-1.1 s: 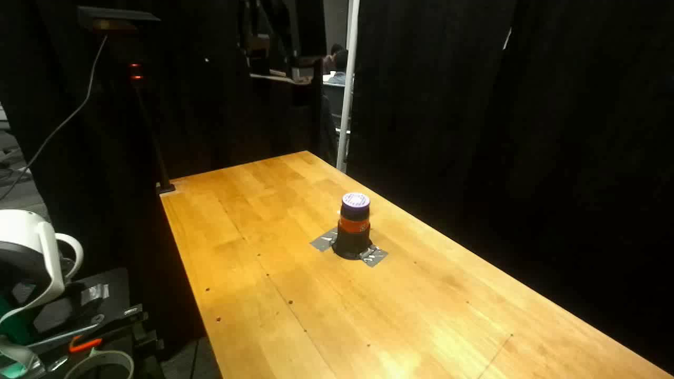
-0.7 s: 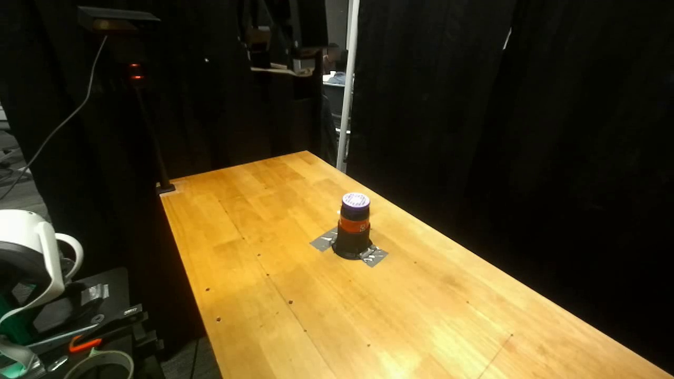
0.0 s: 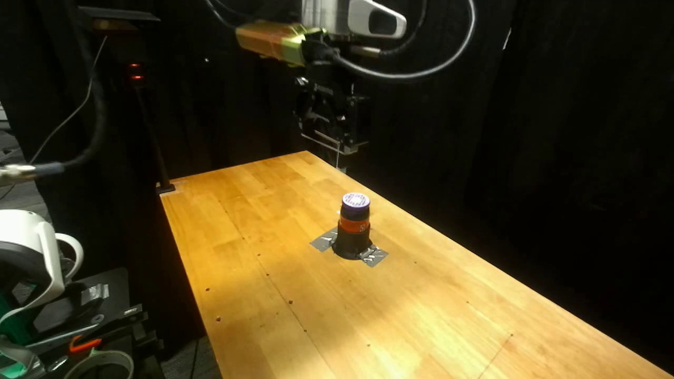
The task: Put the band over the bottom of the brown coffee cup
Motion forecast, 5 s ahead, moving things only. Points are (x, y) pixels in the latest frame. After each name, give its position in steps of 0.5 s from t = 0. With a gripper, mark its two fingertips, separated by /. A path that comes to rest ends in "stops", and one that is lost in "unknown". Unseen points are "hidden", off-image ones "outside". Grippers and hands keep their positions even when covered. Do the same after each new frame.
rubber band: (321, 144) (355, 174) (365, 179) (363, 190) (359, 201) (353, 205) (347, 208) (342, 210) (340, 210) (342, 209) (346, 209)
gripper: (344, 167)/(310, 147) (376, 191)/(344, 174) (384, 193)/(355, 177) (376, 202)/(350, 185) (373, 214)/(348, 196) (370, 219)/(346, 201) (355, 223)/(331, 207) (349, 225)/(325, 211) (345, 225)/(322, 211) (341, 220)/(319, 208) (345, 209)/(325, 199)

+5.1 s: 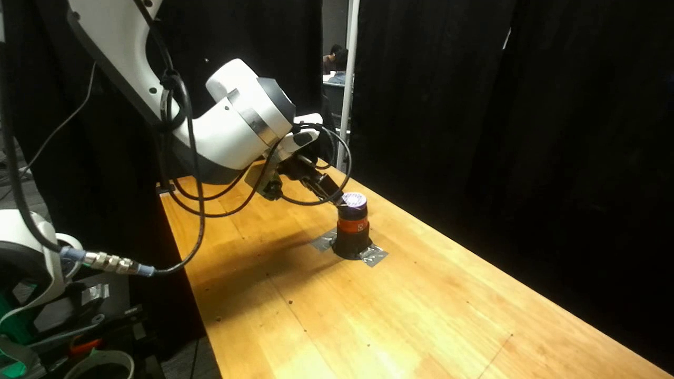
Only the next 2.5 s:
gripper: (343, 208)/(323, 198) (332, 211)/(315, 200) (327, 214)/(320, 207) (317, 217)/(316, 216) (304, 216)/(304, 215) (293, 220)/(292, 217)

